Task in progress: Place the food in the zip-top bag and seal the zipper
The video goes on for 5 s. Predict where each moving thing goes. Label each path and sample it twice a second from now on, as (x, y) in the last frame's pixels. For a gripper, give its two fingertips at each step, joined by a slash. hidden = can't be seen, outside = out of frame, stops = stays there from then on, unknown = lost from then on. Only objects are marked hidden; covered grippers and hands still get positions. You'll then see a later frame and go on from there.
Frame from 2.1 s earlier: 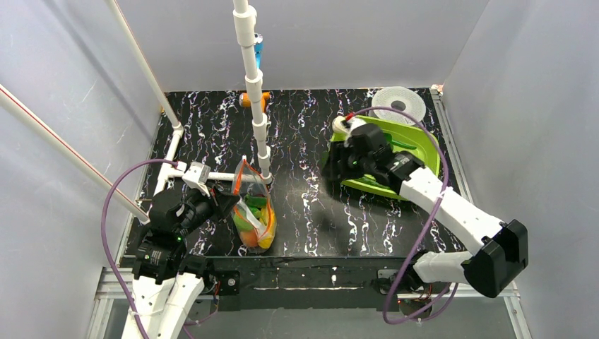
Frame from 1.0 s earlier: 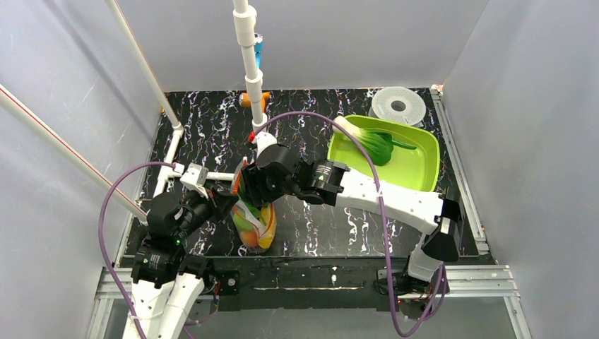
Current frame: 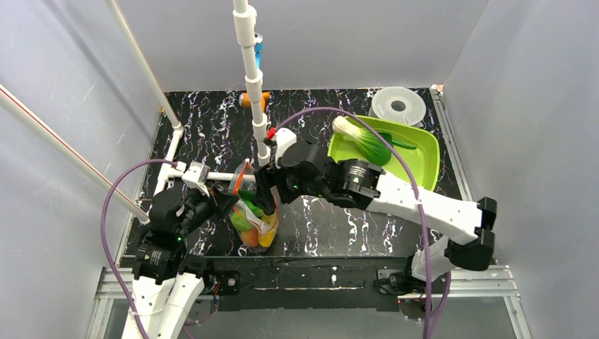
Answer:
clear zip-top bag with orange zipper: (254, 210) (254, 210) (253, 209) (265, 206) (288, 206) (282, 211) (276, 213) (276, 214) (282, 221) (290, 231) (293, 233)
dark green avocado: (255, 201) (256, 202) (256, 202) (266, 204) (284, 211) hidden hidden hidden (270, 236) (273, 245) (275, 248)
robot's left gripper: (238, 195)/(238, 195) (239, 195)/(239, 195) (240, 195)/(240, 195) (259, 174)/(259, 174) (281, 192)/(281, 192) (284, 203)/(290, 207) (281, 204)/(292, 213) (276, 207)/(276, 207) (286, 217)/(286, 217) (290, 227)/(290, 227) (292, 229)/(292, 229)
robot's right gripper: (254, 198)/(278, 184) (260, 200)/(274, 193) (264, 190)/(264, 190) (271, 187)/(271, 187) (282, 190)/(282, 190) (283, 193)/(283, 193) (279, 193)/(279, 193) (281, 186)/(299, 192) (321, 203)/(331, 185) (322, 209)/(320, 191) (318, 202)/(313, 191)

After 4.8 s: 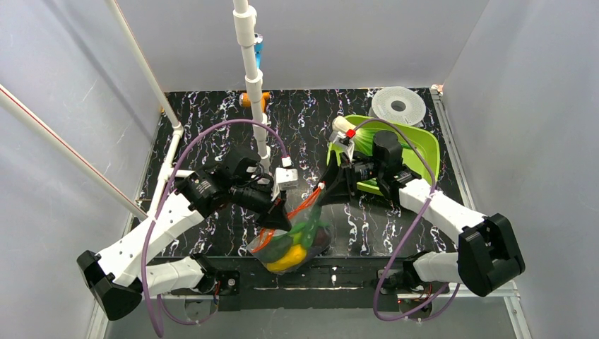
clear zip-top bag with orange zipper: (293, 233) (293, 234) (293, 234) (299, 230) (301, 228) (301, 228) (301, 228) (301, 227) (301, 224) (299, 215) (300, 213)
dark green avocado: (275, 248) (275, 249) (275, 250) (281, 249) (282, 247) (282, 246) (282, 246) (282, 246) (281, 241) (279, 231) (279, 227)
robot's left gripper: (292, 229)/(292, 229) (292, 229)/(292, 229) (290, 230)/(290, 230) (291, 216)/(294, 234) (313, 187)/(323, 206) (321, 180)/(326, 188) (324, 186)/(324, 186) (313, 191)/(313, 192) (298, 201)/(299, 201) (266, 218)/(266, 219) (258, 222)/(261, 226)
robot's right gripper: (317, 202)/(313, 191) (316, 200)/(314, 196) (319, 205)/(316, 200) (316, 199)/(316, 198) (314, 195)/(314, 195) (315, 196)/(315, 196) (315, 195)/(315, 195) (315, 193)/(315, 193) (319, 188)/(319, 188) (329, 182)/(329, 182) (332, 184)/(332, 184)

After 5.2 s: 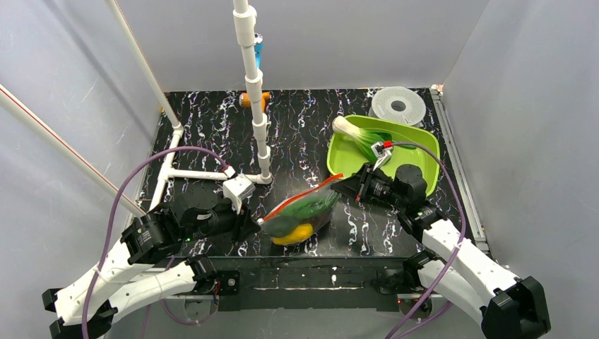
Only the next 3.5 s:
clear zip-top bag with orange zipper: (300, 213) (294, 209) (289, 206) (295, 209) (302, 211) (307, 207) stops
dark green avocado: (280, 227) (277, 220) (273, 206) (281, 206) (291, 207) (299, 200) stops
robot's left gripper: (257, 222)/(261, 227) (233, 197)/(251, 212) (215, 196)/(235, 209) (218, 196)/(239, 209) (222, 196)/(243, 209) (227, 197)/(247, 210) (230, 197)/(250, 210) (192, 183)/(218, 199)
robot's right gripper: (333, 184)/(333, 184) (321, 178)/(321, 178) (318, 182)/(319, 182) (324, 188)/(324, 188) (337, 200)/(340, 200) (343, 199)/(360, 202) (325, 207)/(348, 204) (378, 181)/(402, 176)

